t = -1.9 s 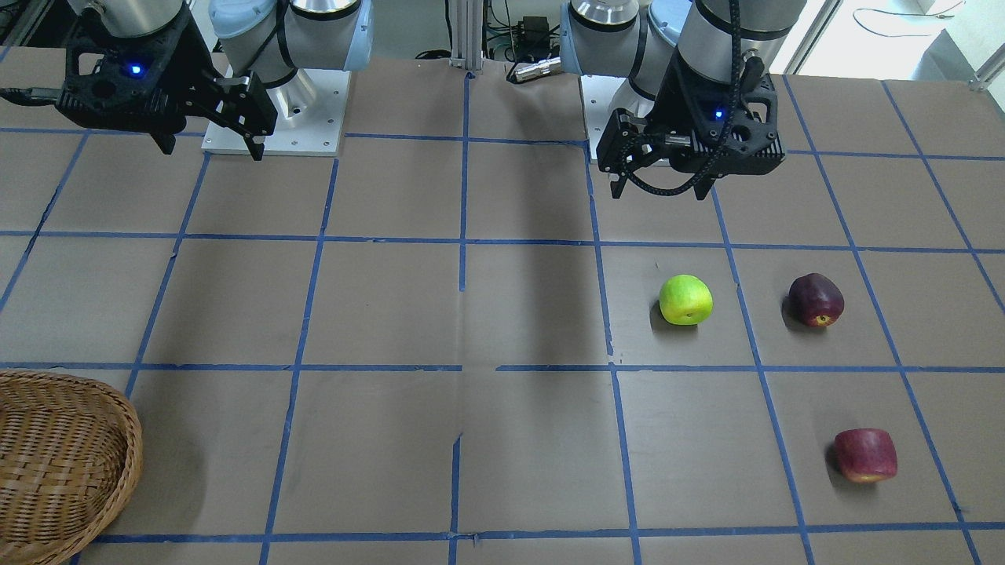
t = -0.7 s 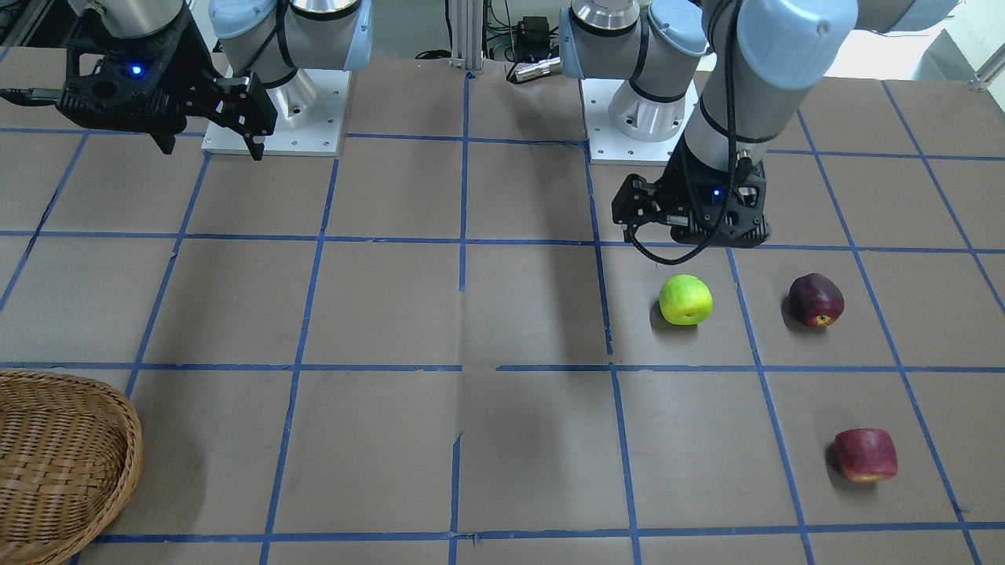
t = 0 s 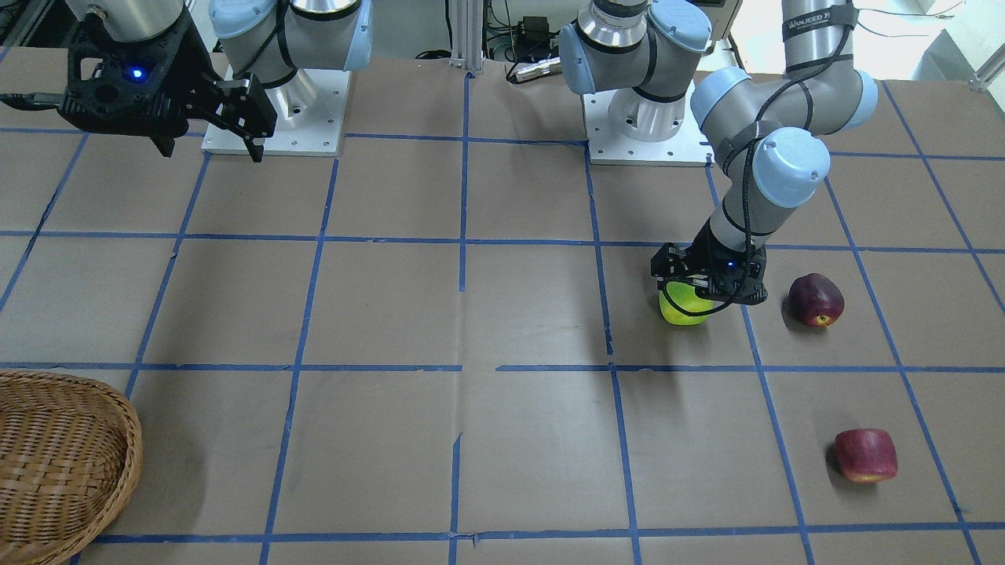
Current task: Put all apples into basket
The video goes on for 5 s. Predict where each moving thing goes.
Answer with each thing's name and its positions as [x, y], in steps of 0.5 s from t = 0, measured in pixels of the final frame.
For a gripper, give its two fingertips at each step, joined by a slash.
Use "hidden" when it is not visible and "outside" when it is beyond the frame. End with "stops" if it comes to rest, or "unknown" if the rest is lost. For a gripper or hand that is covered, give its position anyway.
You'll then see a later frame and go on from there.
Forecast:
green apple: [685, 300] [676, 302] [611, 318] [546, 333] [509, 340] [478, 346] [473, 347] [473, 347] [473, 347] [473, 347] [343, 371]
robot's left gripper: [712, 293]/[660, 287] [700, 301]/[655, 295] [690, 311]/[646, 313] [573, 321]/[526, 329] [491, 335]/[446, 347] [499, 343]/[447, 359] [608, 334]/[551, 346] [739, 306]/[683, 302] [835, 302]/[781, 286] [859, 301]/[809, 283] [833, 311]/[786, 296]
robot's right gripper: [252, 154]/[169, 148] [253, 155]/[169, 149] [256, 158]/[174, 153] [255, 164]/[174, 158] [234, 173]/[152, 164] [224, 200]/[144, 190] [321, 254]/[245, 257] [453, 288]/[391, 307] [488, 318]/[433, 340] [488, 342]/[437, 362] [473, 357]/[424, 374]

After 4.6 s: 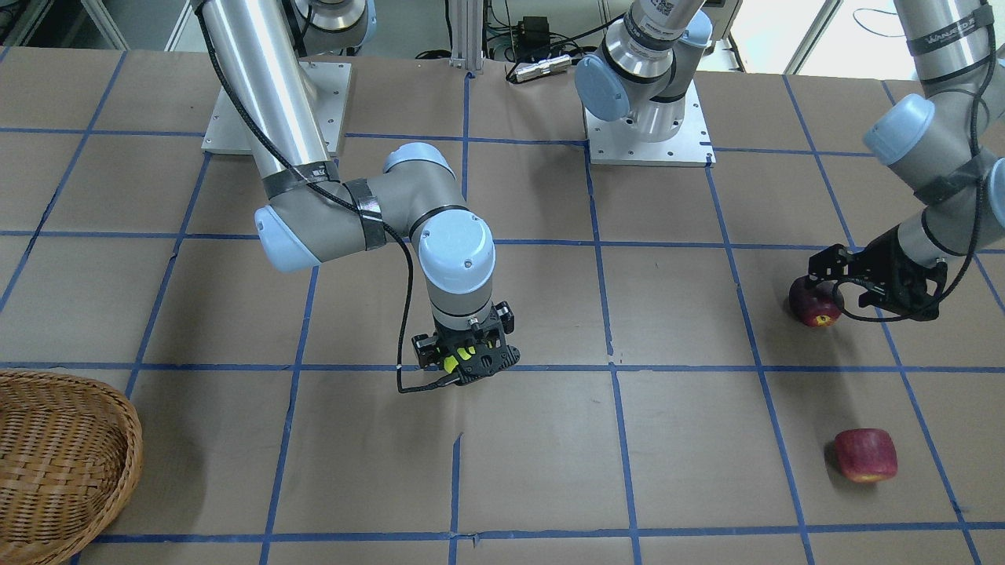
green apple: [473, 347] [310, 377] [147, 407] [5, 433] hidden hidden hidden hidden hidden hidden hidden
dark purple apple: [815, 300] [801, 309] [787, 317] [758, 326] [625, 337] [493, 348] [466, 349] stops
robot's left gripper: [854, 303]/[805, 286] [829, 313]/[783, 298] [825, 316]/[786, 305] [768, 332]/[725, 329] [620, 333]/[575, 342] [498, 346]/[457, 362] [484, 340]/[436, 359] [565, 346]/[510, 364] [765, 385]/[704, 385] [899, 442]/[830, 424] [911, 461]/[848, 441]
robot's right gripper: [487, 343]/[437, 363] [460, 363]/[408, 379] [244, 410]/[172, 417] [10, 438]/outside outside outside outside [205, 396]/[122, 409] [421, 346]/[357, 367] [480, 323]/[423, 346] [485, 328]/[432, 350]

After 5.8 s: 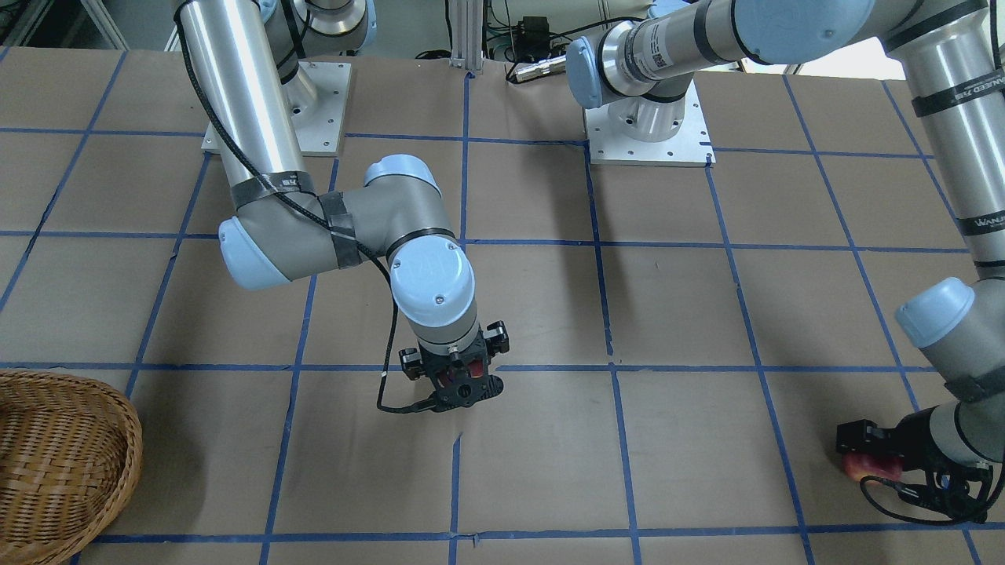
dark purple apple: [458, 372] [270, 401] [81, 429] [21, 445] [17, 455] [13, 464] stops
red apple: [872, 457] [789, 414] [706, 371] [629, 357] [554, 355] [478, 353] [465, 353] [465, 353] [464, 354] [459, 359] [454, 364]
robot's left gripper: [898, 464]/[840, 447] [876, 434]/[829, 420] [756, 367]/[709, 365] [592, 335]/[545, 342] [502, 344]/[459, 354] [506, 338]/[453, 349] [585, 276]/[523, 279] [655, 189]/[585, 184] [708, 189]/[634, 189] [716, 201]/[641, 208] [704, 210]/[630, 217]
robot's right gripper: [480, 358]/[432, 372] [323, 424]/[261, 424] [87, 453]/[16, 445] [8, 472]/outside outside [55, 419]/outside [251, 369]/[173, 371] [436, 323]/[369, 337] [478, 318]/[417, 334] [486, 328]/[431, 344] [484, 356]/[441, 369]

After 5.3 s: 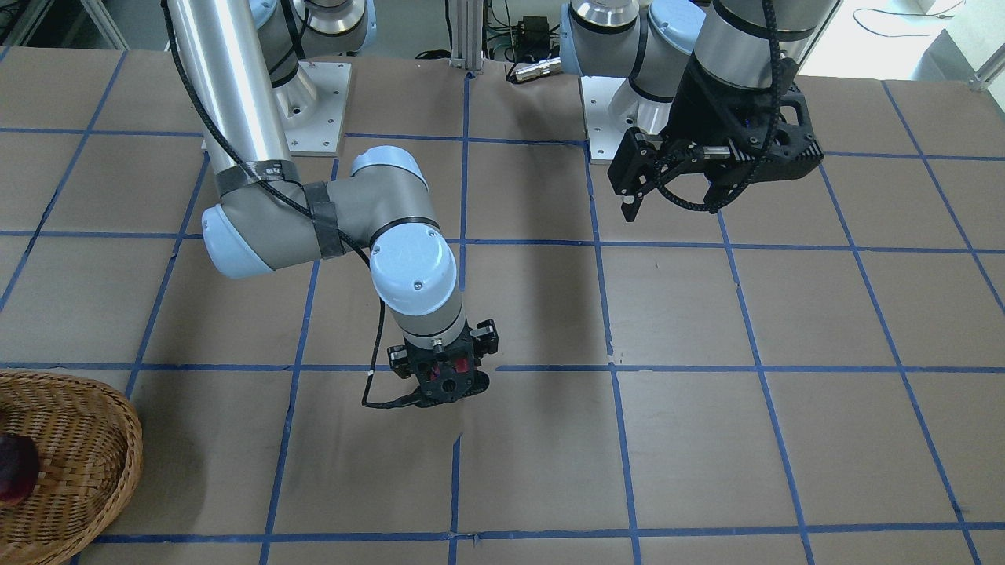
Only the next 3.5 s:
red apple: [451, 367] [256, 410] [106, 444] [75, 453] [43, 463] stops
robot's right gripper: [467, 363]/[422, 375] [303, 418]/[246, 417] [105, 447]/[42, 439] [66, 463]/[3, 455] [69, 441]/outside [149, 323]/[65, 310] [257, 219]/[175, 215] [278, 171]/[201, 168]

